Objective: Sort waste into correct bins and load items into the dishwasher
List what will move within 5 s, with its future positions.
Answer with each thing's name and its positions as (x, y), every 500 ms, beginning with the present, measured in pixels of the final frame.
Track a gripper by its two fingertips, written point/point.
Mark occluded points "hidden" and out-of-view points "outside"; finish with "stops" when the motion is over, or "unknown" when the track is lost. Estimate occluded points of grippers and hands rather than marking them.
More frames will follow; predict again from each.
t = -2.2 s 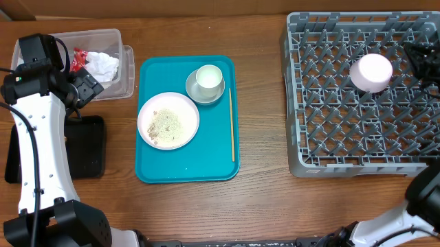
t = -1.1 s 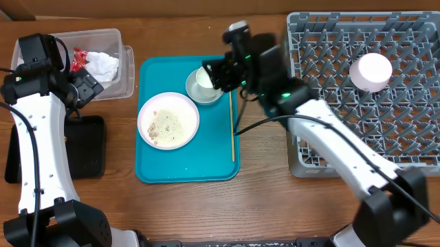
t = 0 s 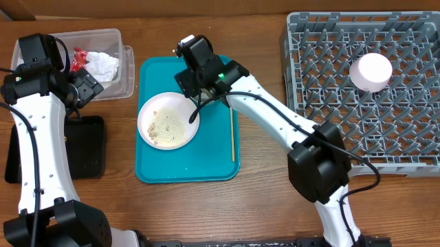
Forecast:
small white cup: hidden hidden hidden hidden hidden (297, 38) (348, 57) (341, 79) (339, 92) (339, 95) (340, 97)
robot's right gripper: (184, 80)/(206, 69) (191, 84)/(206, 76) (194, 84)/(204, 79) (198, 82)/(201, 81) (200, 78)/(200, 78) (312, 20)/(313, 20) (359, 51)/(359, 51) (359, 71)/(359, 71) (351, 85)/(351, 85) (350, 88)/(350, 88) (355, 90)/(355, 91)

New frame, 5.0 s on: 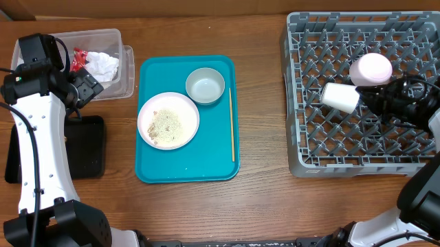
small white cup: (340, 97) (353, 91) (348, 87) stops
robot's right gripper: (355, 90)/(355, 91) (369, 102)/(369, 102) (375, 108)/(375, 108) (366, 75)/(366, 75) (347, 93)/(347, 93) (345, 99)/(345, 99) (343, 110)/(343, 110) (355, 103)/(355, 103) (345, 70)/(355, 83) (331, 80)/(339, 90) (333, 82)/(338, 88)

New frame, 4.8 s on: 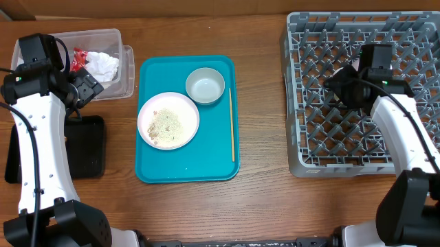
small white cup: (346, 84) (346, 85) (345, 84) (351, 77) (341, 72) (346, 79) (347, 88) (348, 92) (349, 94) (353, 109) (352, 111)
robot's right gripper: (333, 82)/(339, 89) (335, 80)/(340, 86) (337, 81)/(340, 85) (339, 81)/(339, 81) (332, 73)/(333, 73) (356, 80)/(356, 80) (349, 90)/(349, 90) (352, 93)/(352, 93) (355, 101)/(355, 101) (366, 121)/(366, 122) (385, 117)/(386, 119)

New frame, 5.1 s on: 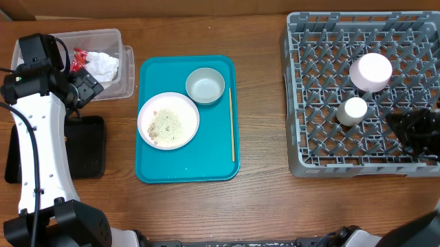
robot's right gripper: (385, 113)/(386, 115) (361, 108)/(361, 108) (365, 102)/(365, 102) (344, 63)/(355, 71) (223, 72)/(248, 69) (190, 88)/(215, 77) (188, 93)/(209, 82) (188, 102)/(204, 92) (193, 103)/(205, 96) (196, 95)/(197, 95) (188, 81)/(198, 75)

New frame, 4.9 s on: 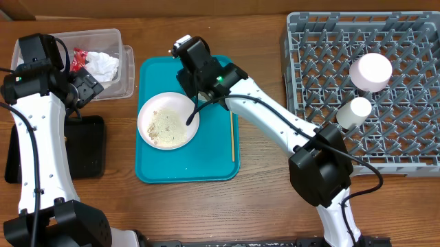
grey bowl: (208, 84) (208, 84) hidden hidden (401, 56) (386, 76) (386, 92) (392, 98) (395, 104) (398, 120) (399, 121)
robot's right gripper: (186, 77)/(196, 72) (191, 99)/(201, 93) (196, 95)/(197, 94) (222, 45)/(222, 45) (395, 38)/(395, 38) (391, 65)/(391, 66) (402, 83)/(402, 83) (401, 86)/(401, 86) (416, 95)/(416, 95) (435, 125)/(436, 130) (416, 80)/(418, 85)

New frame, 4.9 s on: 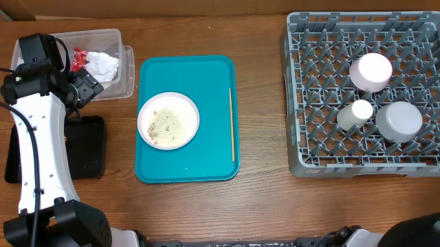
robot's left gripper: (62, 116)/(92, 90) (62, 116)/(92, 90) (62, 116)/(92, 90) (62, 116)/(92, 90) (62, 116)/(92, 90) (60, 117)/(89, 91) (76, 113)/(102, 86) (148, 110)/(179, 96) (197, 115)/(225, 115) (201, 122)/(215, 123) (200, 119)/(216, 119)
robot's right gripper: (439, 96)/outside (257, 67)/(282, 71) (187, 113)/(214, 108) (207, 104)/(237, 103) (346, 56)/(380, 76) (378, 70)/(410, 95) stops

